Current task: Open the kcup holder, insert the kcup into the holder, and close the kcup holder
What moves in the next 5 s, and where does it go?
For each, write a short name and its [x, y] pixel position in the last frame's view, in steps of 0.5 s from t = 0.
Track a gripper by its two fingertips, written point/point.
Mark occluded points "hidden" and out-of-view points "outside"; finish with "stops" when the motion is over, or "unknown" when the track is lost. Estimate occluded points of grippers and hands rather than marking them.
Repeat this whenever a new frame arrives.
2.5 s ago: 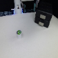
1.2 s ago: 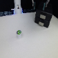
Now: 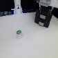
black k-cup holder drawer with grey handle: [43, 16] [43, 16] [43, 16] [43, 16] [43, 16] [43, 16] [43, 17] [43, 18] [43, 20] [42, 20] [42, 21]
robot gripper with teal finger pads: [41, 12]/[48, 15] [40, 15]/[47, 18] [40, 17]/[46, 19] [40, 17]/[46, 19] [40, 17]/[46, 19] [40, 17]/[46, 19] [40, 19]/[45, 21] [39, 21]/[45, 23] [38, 24]/[44, 26] [37, 25]/[44, 29] [36, 27]/[44, 31]

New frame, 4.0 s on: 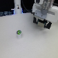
black k-cup holder drawer with grey handle: [43, 20] [42, 20] [42, 21] stops
robot gripper with teal finger pads: [38, 24]/[44, 26] [37, 25]/[44, 29] [36, 27]/[44, 31] [35, 26]/[44, 32] [33, 24]/[41, 31] [31, 23]/[36, 32] [28, 24]/[31, 34] [25, 25]/[27, 35] [22, 27]/[23, 37] [20, 29]/[20, 38] [19, 31]/[19, 40]

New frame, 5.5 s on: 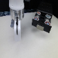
white k-cup with green lid: hidden hidden hidden hidden hidden hidden [22, 26] [28, 17] [35, 12] [38, 12] [42, 11]
robot gripper with teal finger pads: [19, 30]/[18, 40] [19, 29]/[18, 40] [19, 30]/[18, 41] [19, 33]/[19, 38] [19, 33]/[19, 37] [20, 30]/[20, 34] [22, 26]/[23, 30] [28, 17]/[30, 20] [33, 12]/[37, 14] [37, 11]/[41, 13] [40, 11]/[44, 12]

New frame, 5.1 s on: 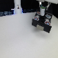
white k-cup with green lid: [43, 11] [43, 13] [42, 15] [42, 15] [43, 15] [43, 14] [43, 16] [42, 17] [42, 18] [42, 19] [42, 19]
robot gripper with teal finger pads: [40, 10]/[45, 12] [41, 12]/[45, 14] [40, 14]/[45, 15] [40, 14]/[45, 16] [41, 14]/[45, 15] [41, 13]/[46, 15] [40, 15]/[45, 17] [40, 16]/[45, 18] [40, 16]/[45, 18] [39, 16]/[46, 18] [38, 15]/[47, 17]

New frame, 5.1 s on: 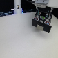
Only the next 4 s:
black k-cup holder drawer with grey handle: [42, 22] [42, 22] [42, 22] [42, 22] [42, 21] [43, 19] [43, 17] [43, 16] [43, 16]
robot gripper with teal finger pads: [38, 15]/[48, 17] [36, 20]/[46, 23] [34, 25]/[44, 29] [35, 28]/[45, 30] [37, 29]/[45, 30] [39, 27]/[47, 28] [42, 24]/[48, 24] [43, 20]/[49, 20] [46, 16]/[51, 15]

